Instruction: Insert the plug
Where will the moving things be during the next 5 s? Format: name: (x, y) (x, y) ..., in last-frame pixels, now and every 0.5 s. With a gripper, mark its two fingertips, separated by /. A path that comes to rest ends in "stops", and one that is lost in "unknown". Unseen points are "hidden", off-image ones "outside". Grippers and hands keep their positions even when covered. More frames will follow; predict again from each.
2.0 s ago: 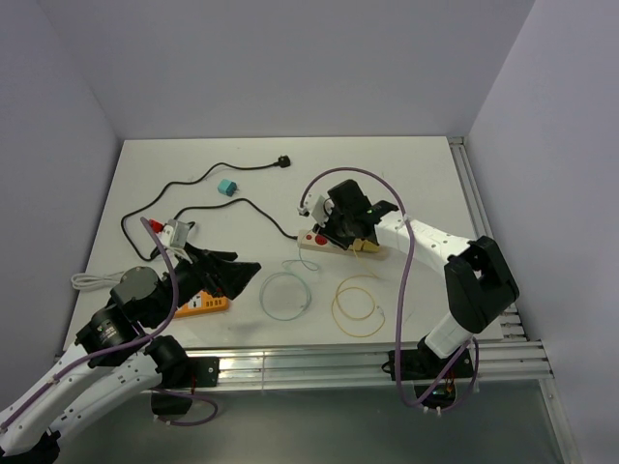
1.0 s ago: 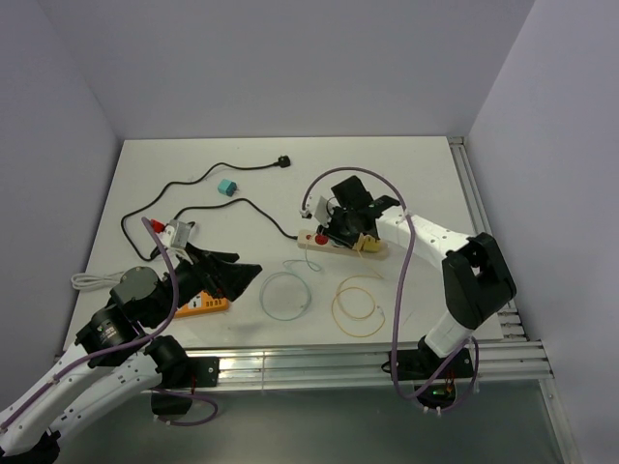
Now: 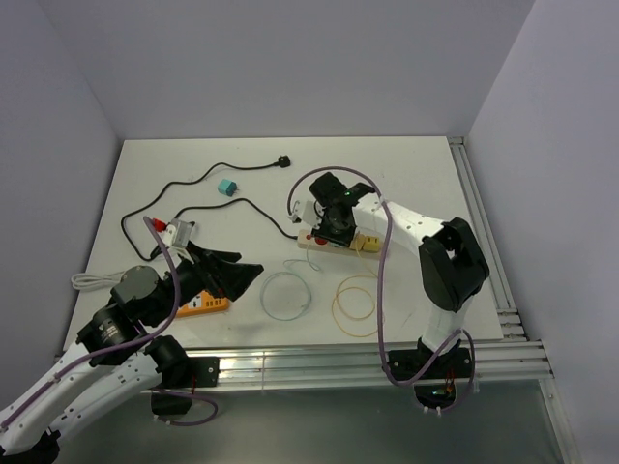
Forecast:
light teal charger: hidden hidden hidden (340, 238) (340, 238) (338, 237) (338, 236) hidden (341, 221) stops
robot's left gripper: (240, 254)/(262, 264) (240, 255)/(262, 265) (242, 255)/(263, 266) (242, 256)/(263, 266) (245, 256)/(265, 265) (245, 256)/(265, 265) (244, 257)/(264, 264) (241, 253)/(264, 256) (257, 255)/(285, 252) (285, 234)/(315, 228) (297, 226)/(323, 219)
robot's right gripper: (344, 248)/(346, 239) (344, 248)/(346, 239) (345, 249)/(347, 240) (345, 251)/(346, 242) (345, 251)/(347, 242) (325, 260)/(333, 235) (318, 254)/(332, 228) (319, 235)/(338, 210) (341, 211)/(373, 197) (360, 195)/(393, 200) (364, 202)/(397, 207)

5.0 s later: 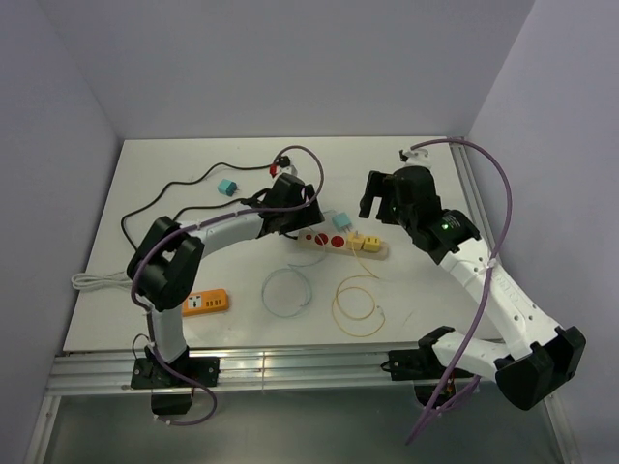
light teal charger: (341, 221) (341, 221) (343, 221) (348, 221) (316, 189) (326, 205) (327, 212) (328, 214) (324, 231) (316, 253) (314, 258)
thin pale teal cable: (293, 277) (293, 277) (294, 274) (295, 271) (296, 255) (299, 239) (303, 239) (304, 244) (297, 251) (286, 270) (282, 276)
robot's left gripper: (297, 226)/(322, 218) (311, 223)/(321, 219) (308, 224)/(328, 219) (324, 214)/(324, 214) (322, 178)/(322, 178) (313, 166)/(313, 166) (309, 169)/(309, 169) (308, 175)/(308, 175) (275, 170)/(297, 182) (287, 203)/(299, 226) (310, 246)/(310, 248)
robot's right gripper: (363, 202)/(397, 207) (359, 206)/(392, 209) (357, 208)/(389, 212) (355, 206)/(387, 209) (342, 197)/(369, 200) (322, 195)/(341, 191) (313, 222)/(322, 208) (316, 228)/(316, 218) (314, 242)/(315, 234) (304, 275)/(302, 265) (304, 274)/(303, 264)

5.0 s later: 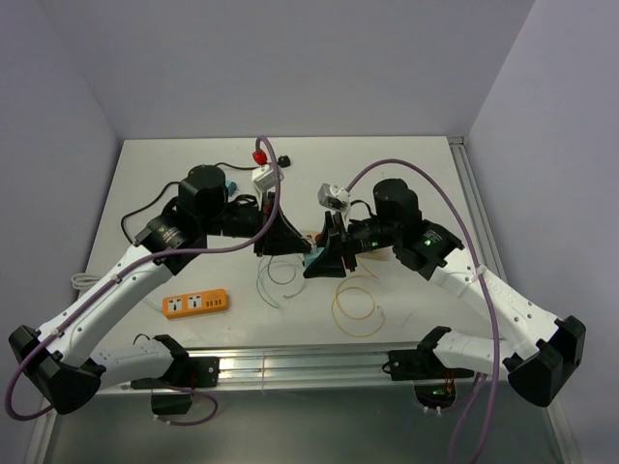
light teal charger: (314, 258) (318, 248) (321, 244) (319, 244) (317, 244) (315, 239) (313, 230) (316, 225) (321, 225) (325, 232) (329, 236)
robot's left gripper: (310, 247)/(310, 247) (312, 236)/(312, 236) (310, 236)/(310, 236) (305, 226)/(311, 249) (315, 232)/(321, 250) (319, 243)/(322, 250) (310, 211)/(315, 219) (318, 222)/(319, 231) (325, 222)/(324, 231) (331, 233)/(329, 241) (334, 235)/(331, 243)
robot's right gripper: (304, 273)/(303, 264) (304, 273)/(304, 259) (310, 262)/(309, 252) (310, 267)/(309, 257) (307, 270)/(306, 262) (307, 271)/(306, 263) (322, 248)/(341, 236) (367, 230)/(393, 229) (380, 231)/(408, 233) stops

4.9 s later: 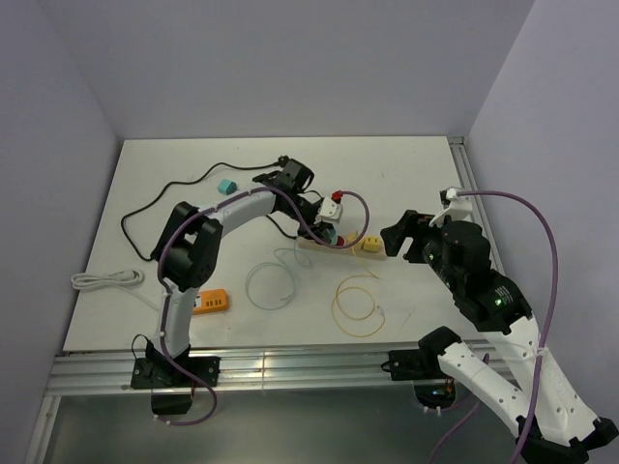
robot's left gripper: (333, 235)/(331, 243) (337, 235)/(334, 243) (340, 236)/(338, 243) (341, 237)/(338, 245) (345, 237)/(343, 245) (345, 237)/(344, 245) (342, 238)/(342, 246) (340, 239)/(339, 247) (341, 241)/(340, 248) (340, 240)/(340, 247) (329, 233)/(331, 255)

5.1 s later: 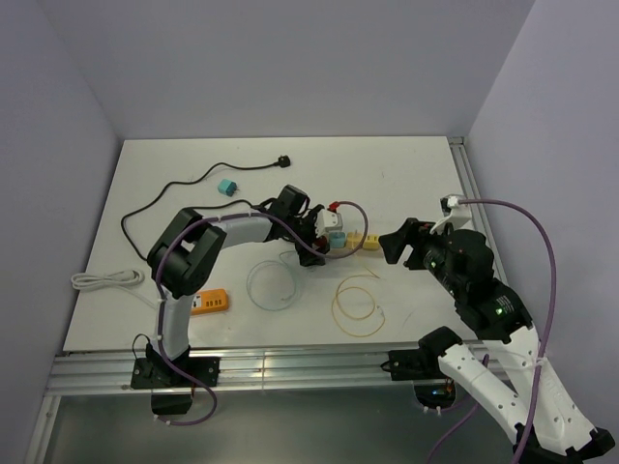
teal plug adapter: (227, 188) (227, 188) (227, 188) (227, 188) (227, 188) (227, 188) (227, 187) (229, 187) (256, 184) (317, 185) (340, 209)
robot's left gripper: (321, 237)/(325, 264) (327, 235)/(328, 262) (327, 218)/(330, 245) (241, 154)/(268, 150) (205, 159)/(221, 133) (210, 190)/(220, 164) (218, 196)/(226, 173) (223, 191)/(226, 180) (238, 192)/(245, 182) (316, 179)/(326, 172) (336, 201)/(346, 196)
robot's right gripper: (381, 237)/(408, 238) (382, 238)/(409, 240) (382, 239)/(409, 240) (381, 240)/(409, 241) (382, 240)/(409, 241) (381, 243)/(408, 243) (381, 243)/(408, 243) (381, 242)/(409, 243) (363, 241)/(389, 241) (352, 228)/(377, 224) (347, 224)/(366, 221)

